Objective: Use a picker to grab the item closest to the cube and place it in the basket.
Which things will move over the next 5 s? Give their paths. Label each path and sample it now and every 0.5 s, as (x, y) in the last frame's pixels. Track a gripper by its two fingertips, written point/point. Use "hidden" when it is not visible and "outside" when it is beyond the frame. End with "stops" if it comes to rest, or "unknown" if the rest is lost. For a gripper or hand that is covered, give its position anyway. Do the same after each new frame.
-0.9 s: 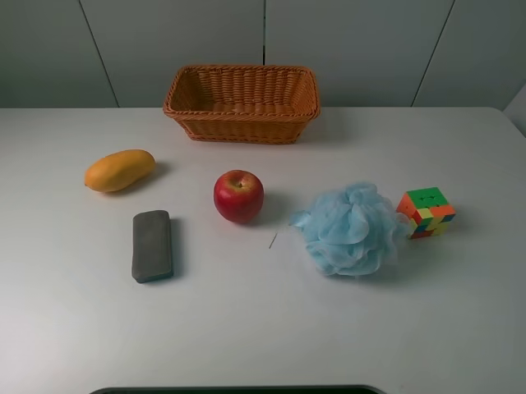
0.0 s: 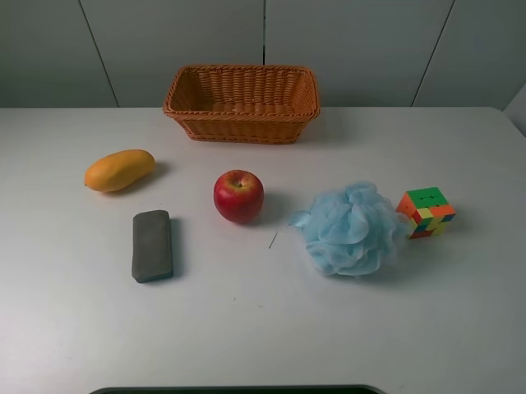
blue mesh bath sponge: (350, 229) (350, 229) (350, 230) (351, 233) (353, 236) (349, 201) (317, 37) (251, 16) (235, 80) (227, 84) (219, 88)
black robot gripper: outside outside (363, 174)/(375, 185) (344, 196)/(358, 206) (326, 217)/(341, 227) (306, 194)/(322, 204) (288, 29)/(302, 39) outside (201, 72)/(215, 80) (201, 67)/(216, 74) (201, 63)/(216, 69)

